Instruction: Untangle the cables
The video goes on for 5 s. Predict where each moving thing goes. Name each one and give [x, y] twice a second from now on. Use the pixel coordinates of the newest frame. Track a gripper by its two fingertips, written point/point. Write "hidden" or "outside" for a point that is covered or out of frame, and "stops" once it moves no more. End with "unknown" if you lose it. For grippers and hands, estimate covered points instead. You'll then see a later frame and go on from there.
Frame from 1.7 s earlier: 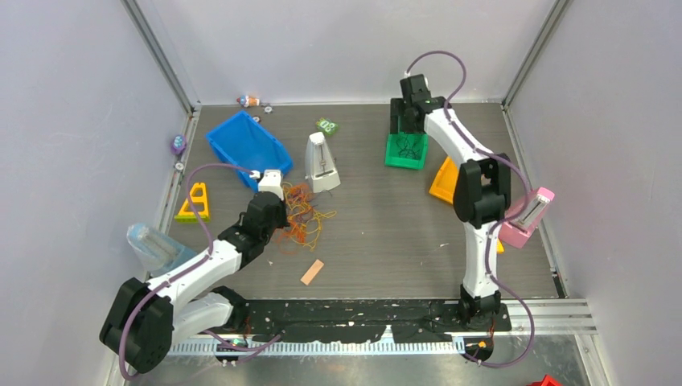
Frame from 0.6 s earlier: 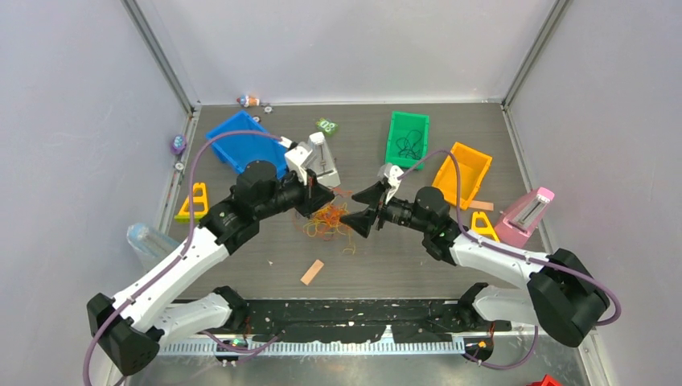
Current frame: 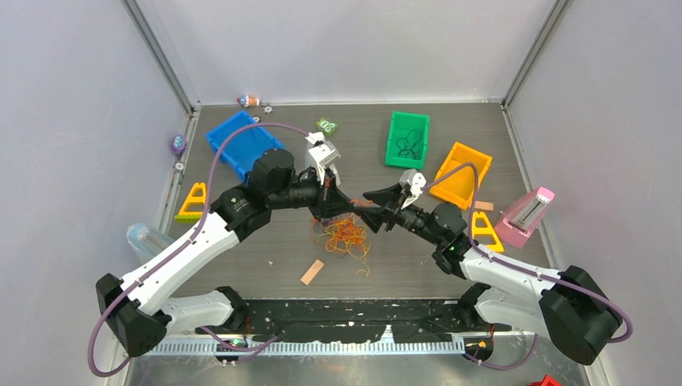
red-orange cable: [341, 222] [326, 205] [324, 203] [334, 207] [340, 194] [341, 170] [314, 179] [302, 178] [297, 177] [295, 171] [288, 164]
yellow cable: [346, 238] [338, 231] [332, 232] [332, 236] [340, 232] [350, 226] [345, 227] [344, 227] [344, 227] [341, 226] [334, 222]
yellow cable: [342, 235] [334, 226] [329, 226] [330, 229] [331, 227] [329, 222] [329, 222] [329, 222] [329, 222] [327, 221] [322, 219]
purple, orange and yellow cable tangle: [342, 234] [338, 232] [333, 232] [332, 234] [334, 232] [335, 229] [335, 229] [335, 229] [335, 229] [332, 228] [326, 225]
robot's left gripper: [354, 207]/[355, 207] [344, 196]/[344, 197] [303, 167]/[303, 168] [343, 184]/[344, 184] [324, 160]/[324, 161] [232, 133]/[232, 133] [222, 127]/[223, 127] [232, 128]/[232, 128] [223, 110]/[224, 110] [227, 124]/[227, 124] [240, 138]/[241, 138]
robot's right gripper: [353, 208]/[363, 194] [357, 197]/[357, 197] [371, 193]/[388, 188] [340, 228]/[346, 207] [347, 205]/[347, 204] [399, 191]/[403, 192] [385, 192]/[405, 193] [355, 203]/[372, 193] [315, 201]/[327, 187] [320, 177]/[321, 176] [273, 141]/[273, 141]

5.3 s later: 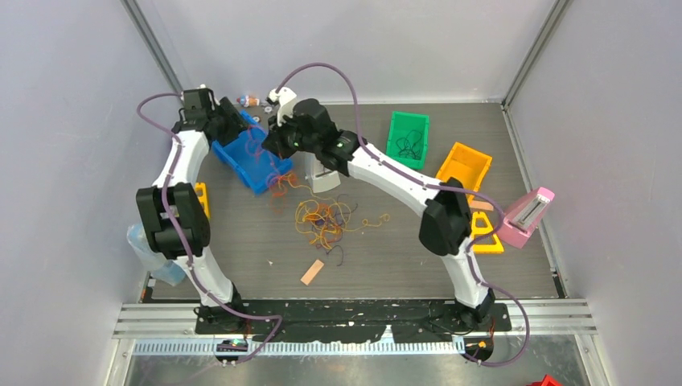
red-orange cable: [276, 174] [284, 169] [286, 174] [286, 172] [284, 167] [271, 160] [264, 158] [259, 153] [252, 155] stops
robot's left gripper: [239, 135]/[251, 126] [234, 153]/[255, 136] [265, 157]/[275, 152] [285, 157]/[285, 157] [283, 153]/[283, 153] [271, 146]/[272, 145] [246, 136]/[246, 136] [246, 132]/[247, 132] [235, 130]/[245, 121] [246, 146]/[275, 137] [267, 201]/[296, 199]
robot's right gripper: [264, 145]/[265, 144] [269, 138]/[270, 137] [265, 142]/[266, 142] [263, 145]/[279, 138] [290, 181]/[307, 171] [305, 196]/[306, 196] [370, 205]/[386, 203] [334, 186]/[356, 174] [340, 194]/[364, 181] [357, 210]/[382, 200] [375, 223]/[398, 218]

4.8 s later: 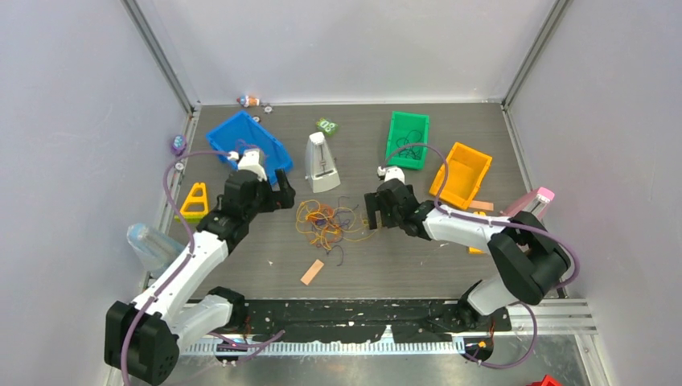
yellow cable: [344, 221] [347, 213] [349, 206] [351, 198] [360, 177] [367, 168] [355, 195] [354, 200] [354, 206] [358, 188] [380, 140]
yellow cable: [322, 219] [329, 222] [337, 225] [344, 228] [344, 225] [338, 217] [336, 216] [339, 216] [341, 216] [345, 218] [348, 220]
purple, orange and yellow cable tangle: [327, 225] [333, 227] [338, 230] [343, 233] [345, 227] [344, 216] [341, 216] [342, 216] [342, 217] [342, 220] [344, 223]
robot's left gripper: [264, 193]/[294, 190] [275, 190]/[303, 192] [301, 199]/[324, 209] [321, 202]/[340, 217] [339, 206]/[342, 208] [318, 193]/[319, 193] [299, 201]/[300, 201] [311, 199]/[312, 199] [314, 200]/[318, 203] [325, 201]/[330, 204] [325, 207]/[341, 217]
robot's right gripper: [372, 219]/[399, 213] [388, 221]/[388, 220] [375, 186]/[376, 186] [360, 175]/[361, 175] [371, 137]/[372, 137] [438, 96]/[439, 96] [407, 169]/[444, 161] [338, 215]/[356, 191] [325, 193]/[325, 193] [335, 133]/[336, 132] [414, 56]/[415, 56]

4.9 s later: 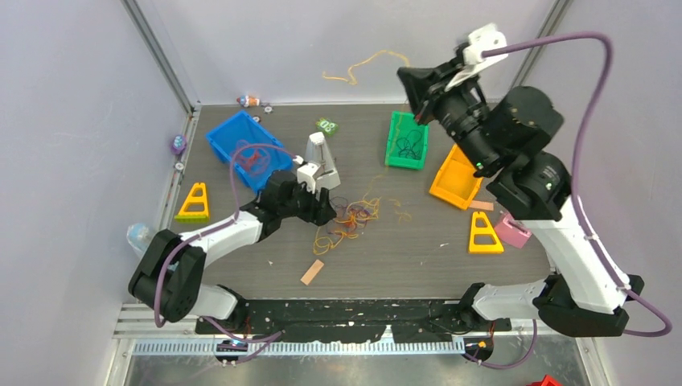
yellow cable: [378, 142] [387, 135] [406, 142] [422, 181] [398, 213] [385, 220] [385, 225] [432, 229] [462, 235] [446, 220] [417, 195]
yellow cable: [347, 220] [352, 221] [351, 219] [342, 212] [341, 213] [345, 215] [345, 215] [340, 213] stops
robot's left gripper: [322, 206]/[336, 213] [344, 208]/[357, 225] [374, 218]/[375, 219] [315, 194]/[316, 194] [331, 205]/[332, 205] [339, 209]/[340, 209] [341, 209]/[341, 210] [327, 199]/[327, 199] [298, 195]/[298, 195] [307, 197]/[307, 197] [308, 197]/[308, 197]
robot's right gripper: [400, 69]/[401, 68] [412, 56]/[414, 55] [441, 56]/[442, 55] [546, 152]/[548, 152] [437, 215]/[473, 212] [372, 215]/[398, 204] [364, 194]/[383, 199] [422, 187]/[422, 188] [478, 185]/[478, 186] [426, 173]/[427, 173] [431, 163]/[435, 164]

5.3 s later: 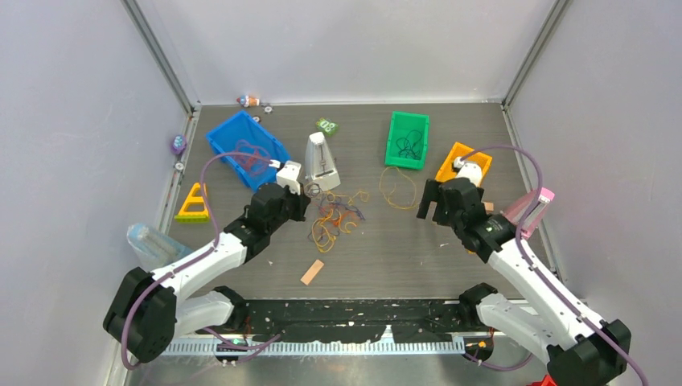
yellow cable: [399, 189] [402, 189] [403, 189] [402, 189] [401, 189] [405, 169] [439, 163] [461, 177] stops
robot's right gripper: [423, 205]/[454, 210] [421, 211]/[451, 217] [419, 201]/[444, 214] [418, 198]/[443, 212] [424, 202]/[429, 205] [430, 185]/[430, 185] [481, 158]/[482, 158] [482, 178]/[483, 178] [459, 173]/[460, 174] [453, 176]/[465, 182] [456, 151]/[476, 163]

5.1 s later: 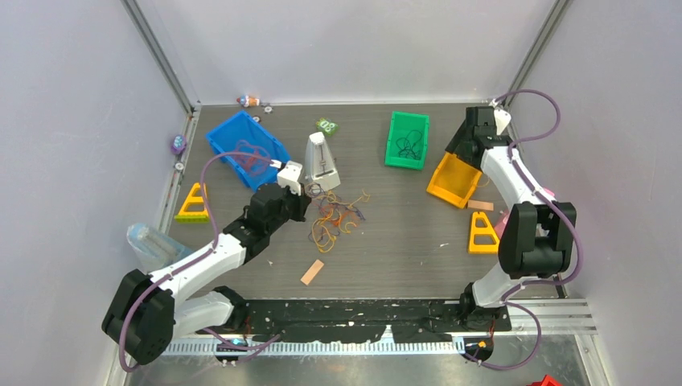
yellow cable: [338, 210] [338, 210] [338, 210] [339, 210] [340, 210] [339, 211] [339, 211] [345, 202] [356, 194] [423, 170] [485, 124]
robot's left gripper: [310, 197]/[311, 198] [311, 198]/[312, 198] [311, 198]/[312, 198] [312, 198]/[312, 198] [317, 200]/[317, 201] [330, 203]/[330, 204] [337, 209]/[337, 209] [328, 201]/[342, 214] [338, 207]/[339, 208] [311, 195]/[312, 195] [289, 196]/[290, 196]
robot's right gripper: [454, 152]/[474, 163] [470, 159]/[488, 170] [483, 184]/[485, 185] [465, 174]/[466, 174] [448, 160]/[468, 171] [375, 192]/[396, 186] [347, 209]/[353, 202] [356, 188]/[356, 188] [360, 185]/[361, 184] [457, 154]/[458, 155] [508, 121]/[510, 121]

